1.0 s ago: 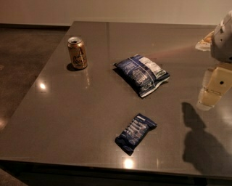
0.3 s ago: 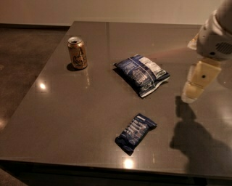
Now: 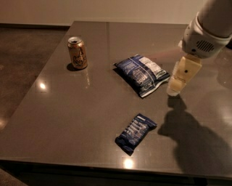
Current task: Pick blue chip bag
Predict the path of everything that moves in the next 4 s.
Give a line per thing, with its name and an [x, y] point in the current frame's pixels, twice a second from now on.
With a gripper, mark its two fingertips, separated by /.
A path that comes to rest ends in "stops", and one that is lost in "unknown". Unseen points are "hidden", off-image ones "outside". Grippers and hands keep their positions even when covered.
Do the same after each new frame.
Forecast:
blue chip bag: [142, 74] [142, 74] [142, 74] [142, 74] [142, 74] [142, 74] [143, 71] [142, 61] [139, 48]
robot gripper: [172, 94]/[179, 45] [149, 85]/[164, 45] [132, 80]/[150, 48] [127, 82]/[146, 56] [129, 83]/[145, 62] [132, 81]/[144, 66] [135, 75]/[142, 68] [135, 65]/[141, 57] [132, 53]/[138, 45]

